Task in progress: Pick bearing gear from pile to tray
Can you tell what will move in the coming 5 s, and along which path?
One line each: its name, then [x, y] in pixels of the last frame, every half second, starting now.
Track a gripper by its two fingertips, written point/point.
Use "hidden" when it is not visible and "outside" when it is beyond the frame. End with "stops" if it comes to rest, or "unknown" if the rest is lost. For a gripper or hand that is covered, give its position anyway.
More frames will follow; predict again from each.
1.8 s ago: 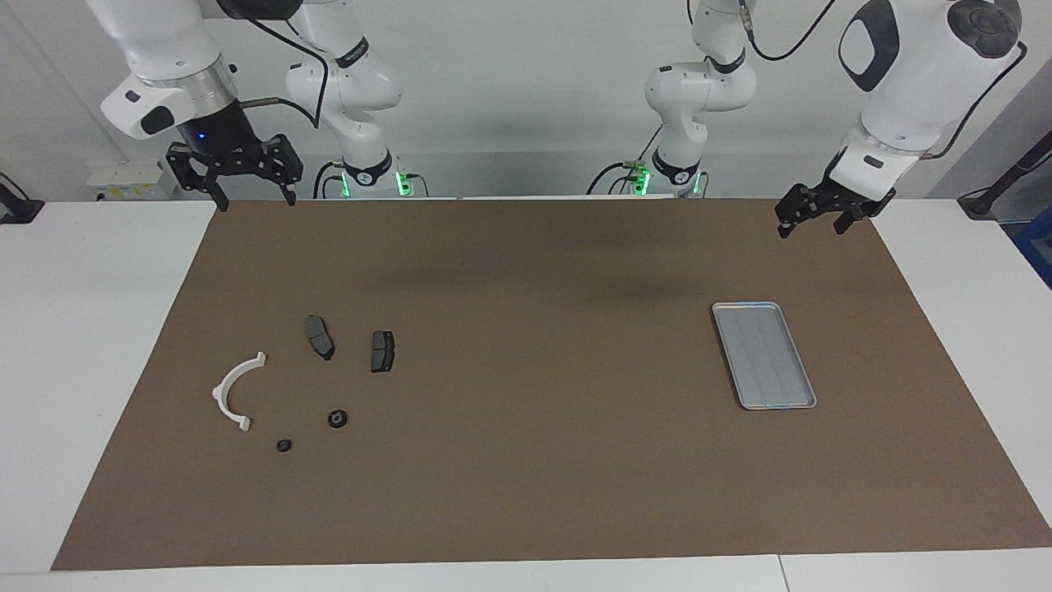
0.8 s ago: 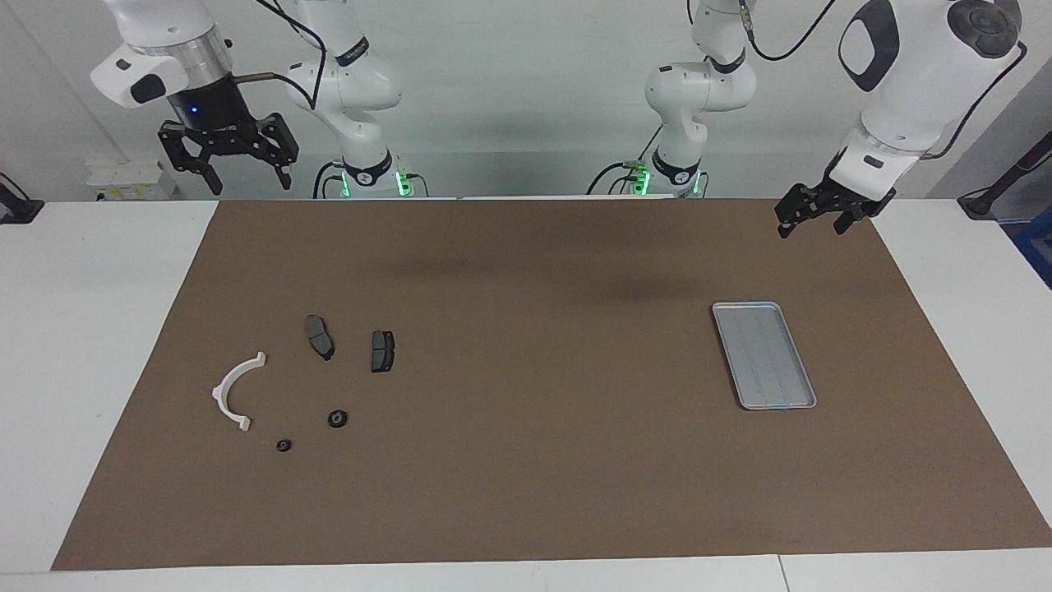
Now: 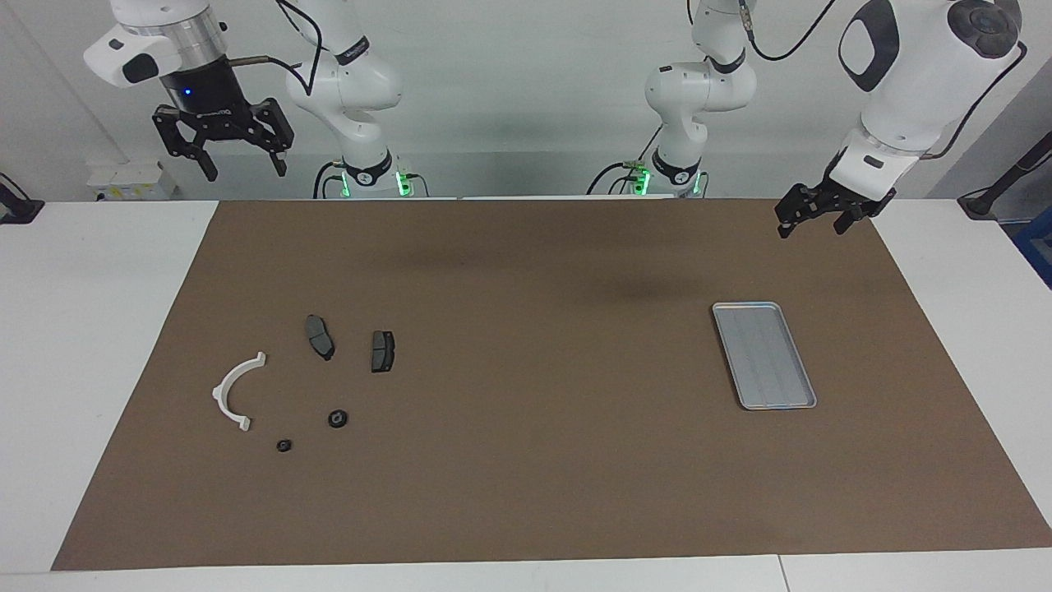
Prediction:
larger black bearing gear: [337, 418] [337, 418] [337, 418] [337, 418] [337, 418] [337, 418] [337, 418] [337, 418] [336, 418] [337, 410] [357, 347]
robot's right gripper: [216, 177]/[280, 172] [239, 240]/[297, 236] [264, 331]/[317, 328] [285, 379]/[336, 377] [306, 413]/[355, 411] [309, 421]/[358, 422] [310, 420]/[354, 424] [313, 418]/[351, 423] [323, 417]/[346, 420] [324, 412]/[342, 414] [320, 355]/[341, 357]

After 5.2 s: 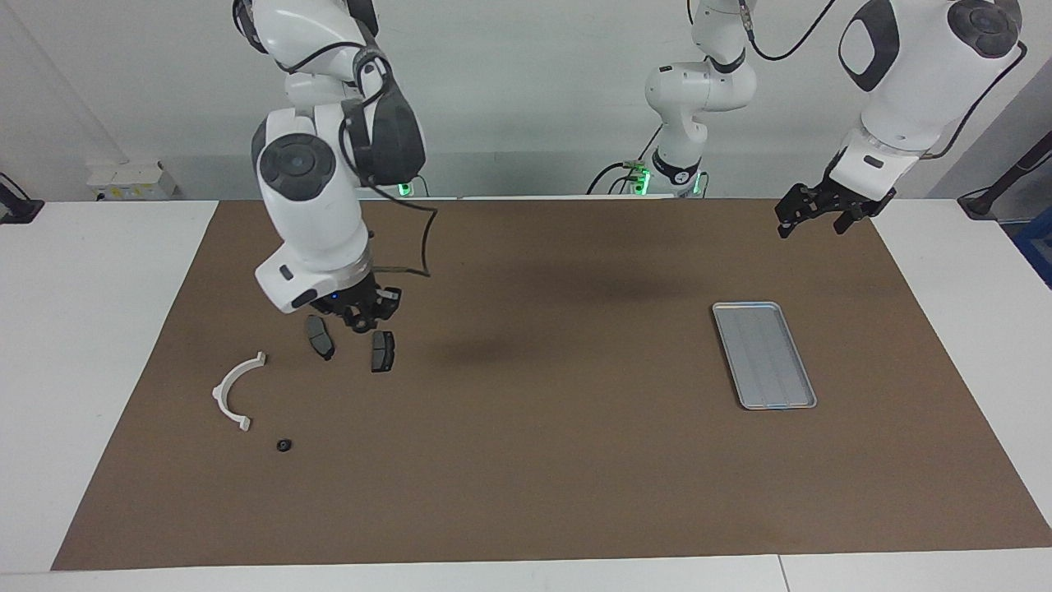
larger black bearing gear: [363, 326] [463, 311] [560, 300] [570, 335] [570, 347] stops
robot's left gripper: [786, 233]/[838, 229] [786, 233]/[838, 229] [786, 233]/[838, 229] [786, 233]/[838, 229] [786, 233]/[838, 229] [786, 233]/[838, 229] [784, 233]/[836, 229] [738, 242]/[789, 234] [602, 305]/[646, 290] [549, 346]/[586, 328] [552, 349]/[586, 333]
robot's right gripper: [349, 324]/[370, 326] [479, 269]/[498, 276] [550, 294]/[566, 302] [566, 336]/[580, 345] [563, 345]/[577, 353] [539, 322]/[572, 346] [400, 315]/[452, 328] [256, 375]/[312, 376] [240, 412]/[295, 410] [253, 435]/[305, 432] [255, 438]/[307, 437]

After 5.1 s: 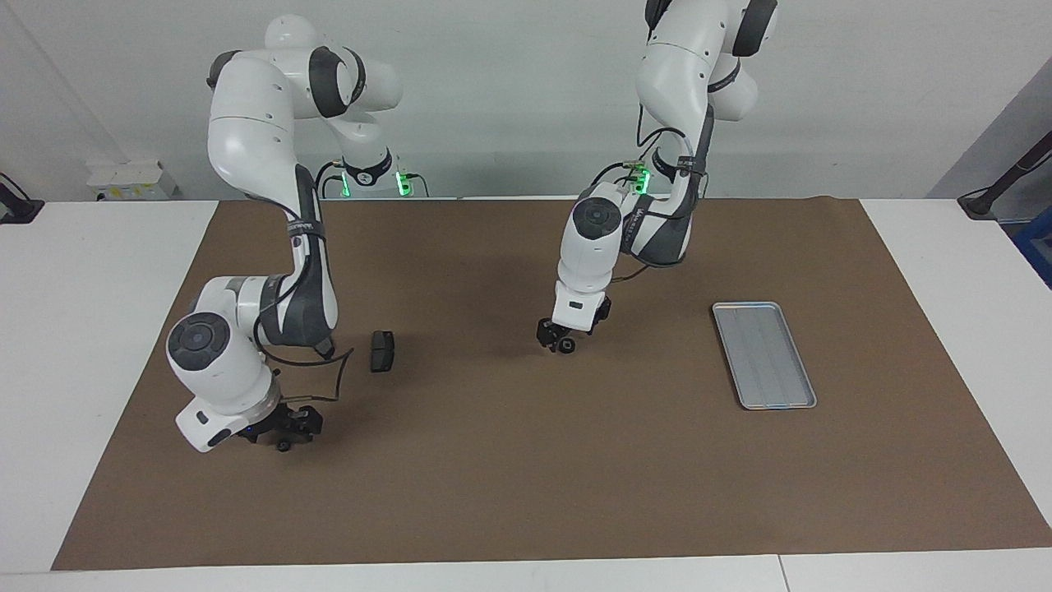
larger black bearing gear: [567, 345] [567, 345] [566, 346] [564, 347] [586, 339] [703, 315] [756, 321] stops
smaller black bearing gear: [284, 446] [284, 446] [283, 446] [281, 446] [276, 444] [282, 433] [359, 331] [454, 285] [544, 291] [576, 322] [576, 338]
robot's left gripper: [553, 349]/[586, 333] [552, 349]/[582, 335] [551, 353]/[581, 339] [557, 354]/[574, 346] [585, 344]/[599, 337] [705, 318]/[721, 314] [761, 324]/[778, 322] [749, 326]/[765, 325] [744, 325]/[762, 324] [740, 324]/[782, 320] [723, 326]/[766, 318]
robot's right gripper: [255, 439]/[307, 438] [256, 446]/[308, 445] [273, 448]/[304, 448] [260, 447]/[286, 448] [264, 446]/[276, 447] [270, 434]/[282, 434] [322, 327]/[336, 328] [485, 250]/[496, 256] [554, 278]/[563, 285] [571, 320]/[579, 327] [571, 338]/[579, 344]

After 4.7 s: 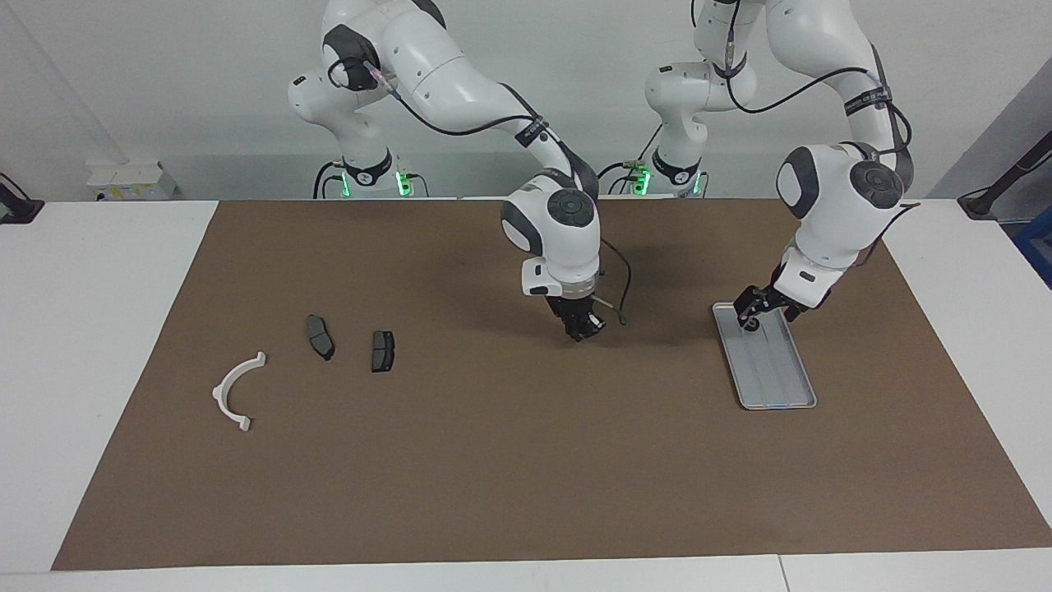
smaller black bearing gear: [577, 337] [575, 339] [572, 339] [572, 339] [573, 339] [580, 341] [607, 345] [718, 358] [762, 360] stops
robot's left gripper: [744, 323]/[787, 318] [715, 327]/[757, 318] [661, 329]/[702, 316] [566, 338]/[600, 325] [565, 341]/[591, 330] [565, 341]/[584, 333] [601, 347]/[611, 342] [741, 360]/[752, 357] [761, 361]/[771, 359] stops
robot's right gripper: [571, 335]/[579, 341] [560, 332]/[579, 347] [497, 312]/[535, 340] [317, 302]/[377, 302] [271, 276]/[336, 270] [257, 252]/[323, 247] [234, 219]/[298, 215] [237, 211]/[299, 207] stops

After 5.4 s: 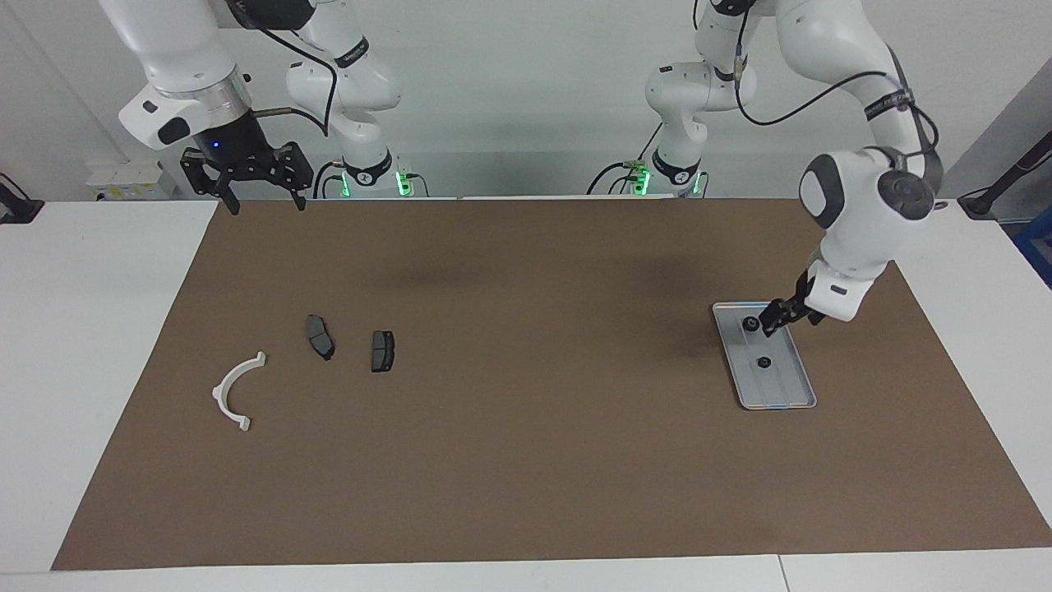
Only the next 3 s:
robot's left gripper: [770, 333]/[812, 321] [786, 239]/[832, 228] [781, 252]/[828, 241] [781, 255]/[829, 245] [785, 250]/[834, 240] [784, 249]/[834, 242] [772, 248]/[823, 243]

